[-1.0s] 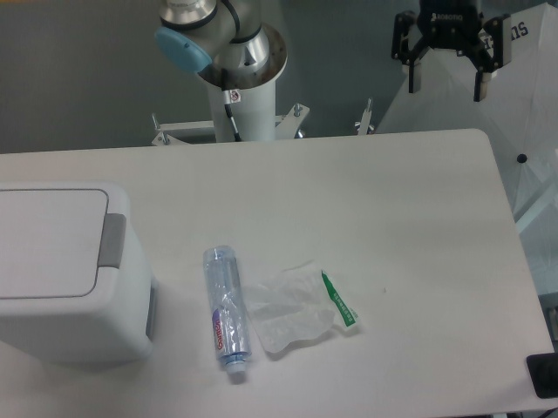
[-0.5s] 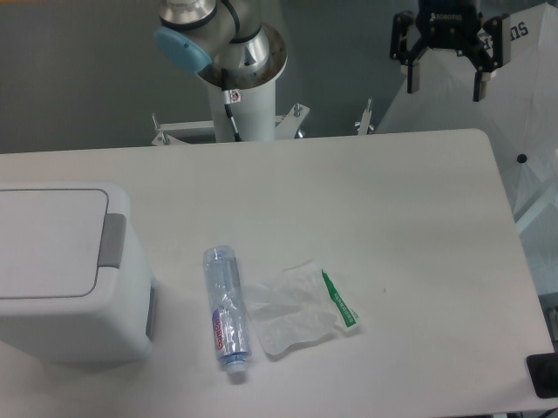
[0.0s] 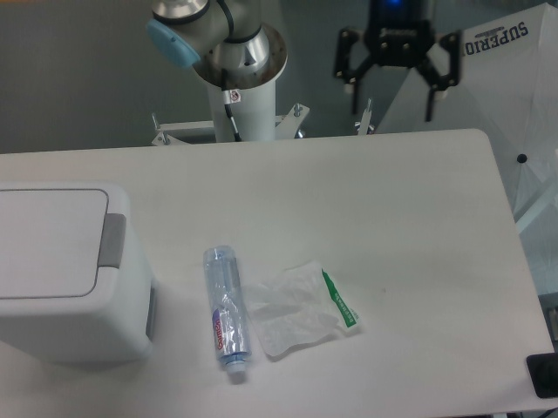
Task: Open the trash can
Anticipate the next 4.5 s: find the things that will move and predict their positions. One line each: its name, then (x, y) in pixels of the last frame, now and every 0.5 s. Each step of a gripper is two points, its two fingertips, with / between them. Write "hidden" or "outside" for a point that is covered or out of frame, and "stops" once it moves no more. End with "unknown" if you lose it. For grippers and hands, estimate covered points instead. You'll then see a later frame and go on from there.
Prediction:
gripper: (432, 116)/(364, 111) (343, 154)/(274, 146) (268, 194)/(198, 186) (208, 234)/(139, 222) (193, 248)/(125, 236) (189, 251)/(121, 238) (189, 254)/(121, 241) (187, 256)/(120, 243) (186, 259)/(120, 246) (185, 255)/(116, 241)

